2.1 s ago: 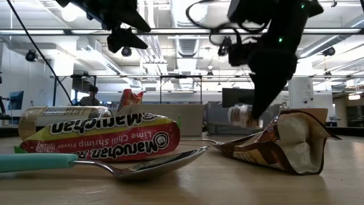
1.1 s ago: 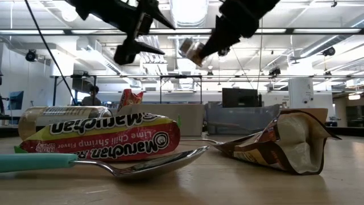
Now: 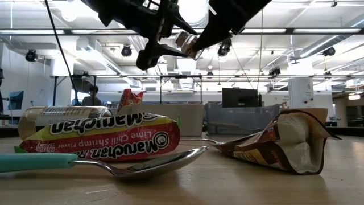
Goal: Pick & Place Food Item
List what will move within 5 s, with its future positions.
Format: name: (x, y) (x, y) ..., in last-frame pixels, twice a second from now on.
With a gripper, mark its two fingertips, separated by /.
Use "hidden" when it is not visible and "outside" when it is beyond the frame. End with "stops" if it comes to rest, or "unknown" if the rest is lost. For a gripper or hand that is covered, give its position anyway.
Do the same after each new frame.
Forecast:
small clear spice jar: (189, 45) (186, 38) (171, 40) (155, 58) (153, 83) (161, 91) (157, 95) (153, 98) hidden hidden hidden
robot's left gripper: (188, 53)/(196, 32) (187, 48)/(193, 31) (166, 48)/(172, 35) (149, 61)/(154, 56) (150, 86)/(154, 85) (159, 90)/(163, 90) (155, 101)/(157, 101) (144, 109)/(144, 108) (142, 118)/(141, 117) (142, 121)/(141, 121) (142, 121)/(140, 120)
robot's right gripper: (194, 51)/(197, 50) (191, 49)/(196, 49) (201, 59)/(210, 58) (221, 75)/(228, 73) (233, 90)/(237, 83) (236, 95)/(239, 87) (238, 97)/(241, 90) stops

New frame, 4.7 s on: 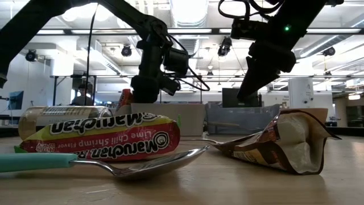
robot's left gripper: (142, 121)/(140, 121) (142, 121)/(140, 120) (147, 111)/(145, 110) (141, 82)/(137, 78) (124, 70)/(111, 61) (92, 83)/(78, 74) (27, 88)/(11, 70) outside outside outside outside

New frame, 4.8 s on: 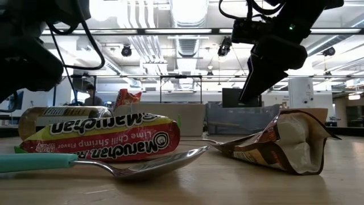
blue and white snack bag: hidden hidden hidden hidden hidden hidden (10, 77) (32, 75) (54, 74) (75, 72) (88, 72)
robot's left gripper: outside outside outside outside outside outside (13, 52)/(13, 52) (36, 46)/(36, 46) (66, 43)/(66, 43) (83, 44)/(83, 44) (91, 46)/(91, 46)

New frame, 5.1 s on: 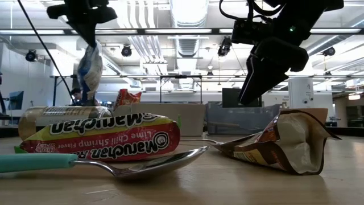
blue and white snack bag: (90, 72) (102, 71) (106, 80) (108, 94) (109, 106) (110, 109) (110, 108) (111, 107) (113, 110) stops
robot's left gripper: (94, 46)/(94, 46) (104, 45)/(104, 45) (107, 50)/(107, 50) (112, 73)/(112, 73) (115, 88)/(115, 88) (118, 91)/(118, 91) (123, 87)/(123, 87) (122, 87)/(122, 87) (125, 96)/(125, 96) stops

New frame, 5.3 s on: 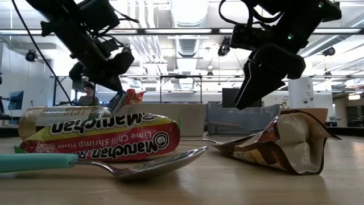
robot's left gripper: (119, 90)/(122, 89) (116, 85)/(126, 81) (119, 72)/(124, 60) (103, 42)/(95, 23) (92, 70)/(94, 47) (96, 78)/(92, 62) (74, 93)/(55, 80) (74, 94)/(60, 80) (70, 100)/(54, 89) stops
robot's right gripper: (238, 109)/(236, 104) (237, 108)/(235, 104) (237, 108)/(235, 104) (236, 107)/(235, 104) (213, 82)/(220, 93) (212, 54)/(220, 82) (211, 77)/(207, 89) (204, 102)/(214, 104) (202, 123)/(210, 122) (200, 139)/(208, 135) (203, 147)/(207, 144)

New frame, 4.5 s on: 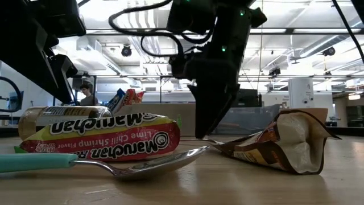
metal spoon: (213, 141) (213, 141) (221, 116) (229, 91) (239, 77) (248, 94) (246, 108) (244, 119) (245, 126) stops
robot's left gripper: (68, 102)/(53, 92) (69, 102)/(54, 91) (83, 92)/(70, 81) (107, 56)/(102, 39) (129, 61)/(133, 49) (126, 68)/(129, 59) (126, 69)/(128, 61) (126, 70)/(127, 62) (124, 71)/(126, 63) stops
robot's right gripper: (200, 139)/(208, 135) (203, 147)/(207, 144) (208, 141)/(208, 141) (221, 100)/(221, 100) (235, 71)/(235, 71) (243, 98)/(243, 98) (245, 112)/(245, 112) (242, 118)/(242, 118) (242, 126)/(242, 126) stops

